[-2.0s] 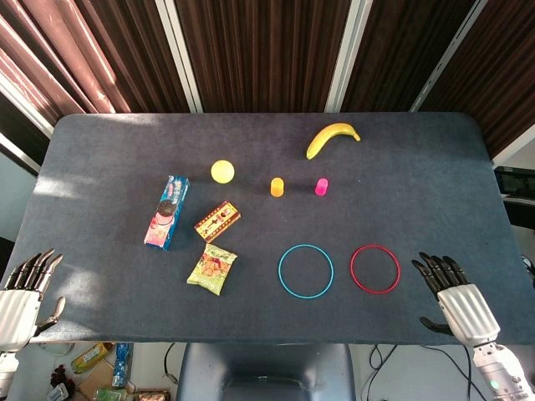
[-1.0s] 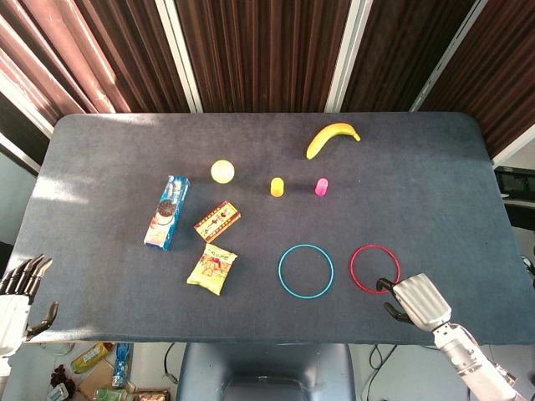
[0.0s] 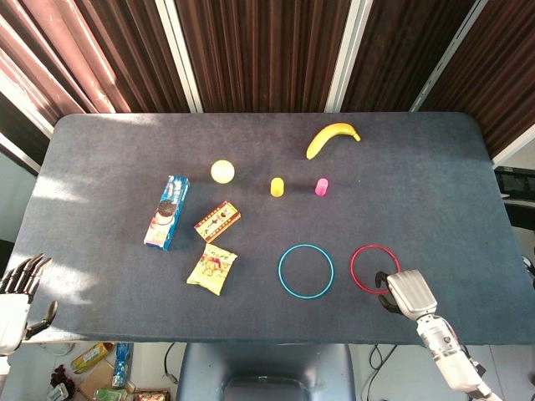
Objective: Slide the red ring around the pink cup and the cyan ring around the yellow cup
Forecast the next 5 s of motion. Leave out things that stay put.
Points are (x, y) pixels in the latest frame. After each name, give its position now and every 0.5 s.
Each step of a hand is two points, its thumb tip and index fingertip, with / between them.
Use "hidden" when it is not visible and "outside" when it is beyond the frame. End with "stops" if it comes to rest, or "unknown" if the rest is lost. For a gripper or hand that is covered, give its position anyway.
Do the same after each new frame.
red ring: (375, 269) (375, 269) (376, 269) (376, 269) (372, 260) (353, 229) (332, 202) (331, 192) (332, 196) stops
right robot hand: (380, 297)/(379, 287) (381, 295)/(380, 288) (383, 295)/(382, 290) (384, 294)/(383, 290) (381, 285)/(380, 281) (364, 253)/(364, 249) (341, 224)/(341, 220) (339, 214)/(338, 209) (341, 214)/(338, 200) (333, 230)/(331, 219) (340, 280)/(339, 273)

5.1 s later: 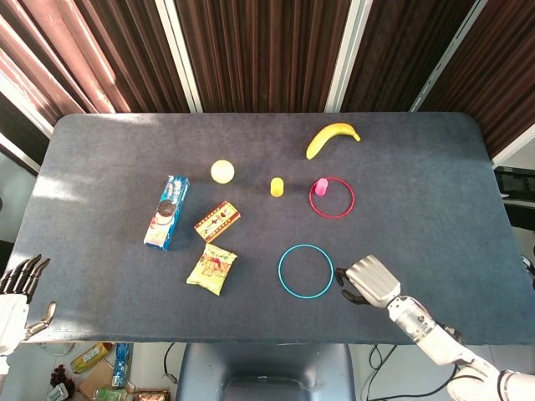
cyan ring: (306, 272) (306, 272) (306, 272) (306, 272) (306, 272) (305, 272) (296, 256) (286, 217) (282, 194) (288, 189) (291, 195)
right robot hand: (343, 292)/(342, 285) (334, 298)/(331, 293) (321, 298)/(316, 292) (319, 300)/(313, 293) (318, 301)/(314, 294) (319, 298)/(316, 294) (313, 278)/(311, 274) (300, 238)/(299, 234) (295, 215)/(293, 211) (298, 208)/(297, 204) (301, 215)/(299, 205)

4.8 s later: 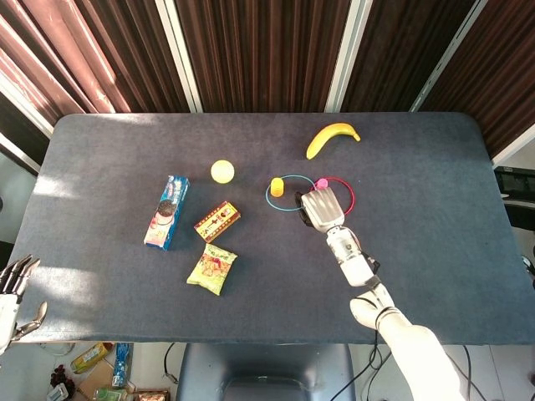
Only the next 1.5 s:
right robot hand: (300, 211)/(299, 206) (303, 221)/(298, 202) (313, 243)/(307, 218) (374, 278)/(360, 231)

